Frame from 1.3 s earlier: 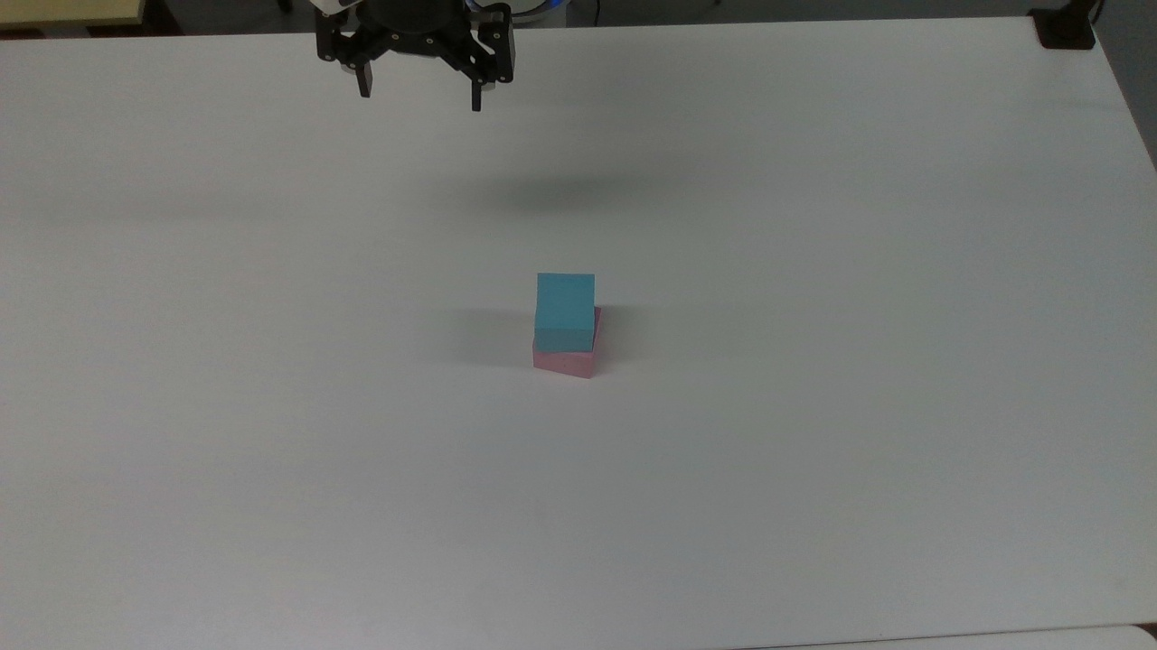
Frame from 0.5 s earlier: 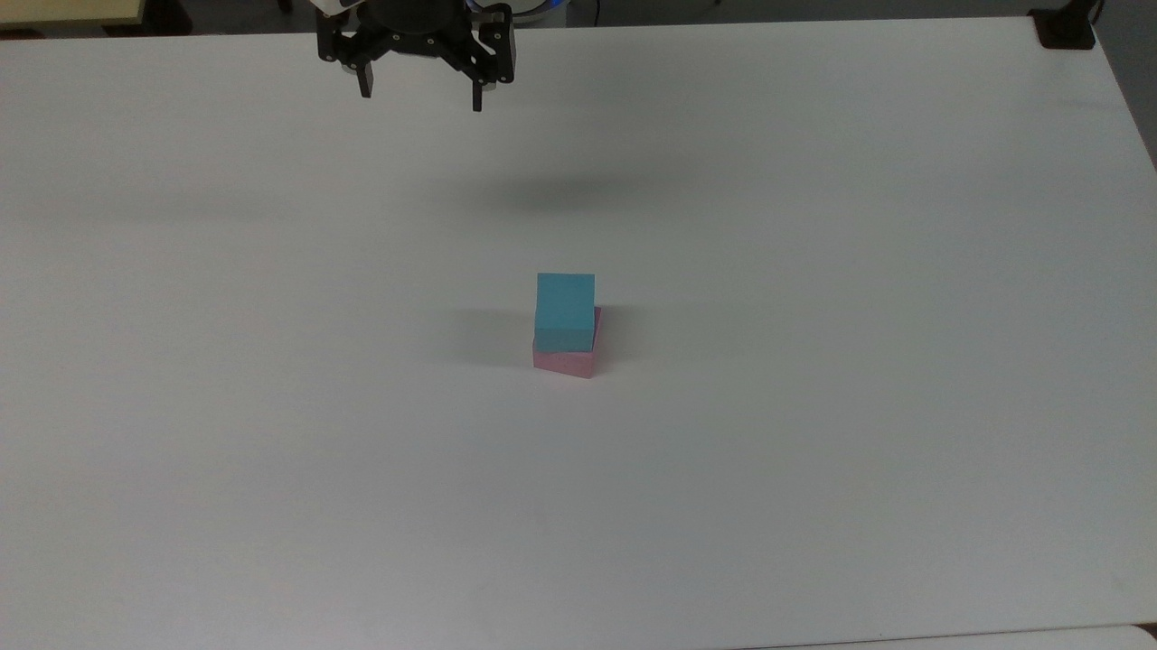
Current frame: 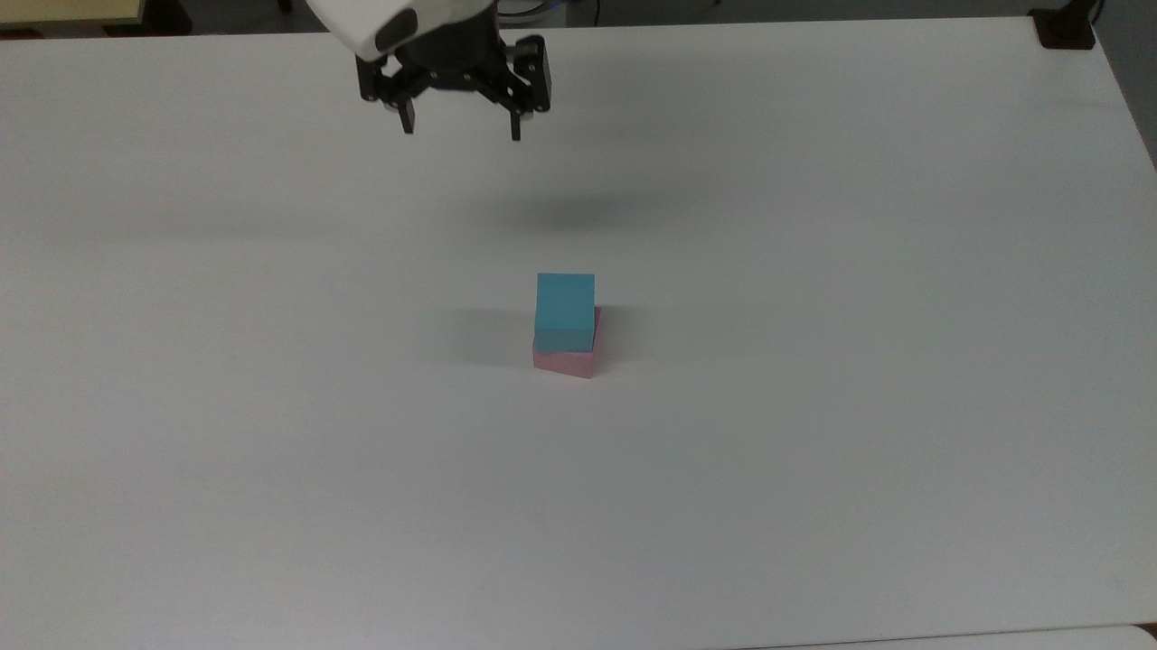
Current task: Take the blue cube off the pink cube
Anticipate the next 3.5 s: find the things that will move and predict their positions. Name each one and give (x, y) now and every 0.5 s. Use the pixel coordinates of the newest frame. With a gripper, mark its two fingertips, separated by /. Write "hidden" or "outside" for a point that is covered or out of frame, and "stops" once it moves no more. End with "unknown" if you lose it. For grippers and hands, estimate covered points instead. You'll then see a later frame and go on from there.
blue cube: (566, 312) (566, 312) (566, 312) (539, 316) (450, 328) (367, 340) (358, 343) (358, 343)
gripper: (414, 127)/(512, 134) (499, 229)/(588, 240) (522, 280)/(606, 293) (544, 307)/(599, 315) (405, 310)/(458, 318) (331, 337)/(390, 346) (331, 278)/(421, 289) (396, 143)/(494, 156)

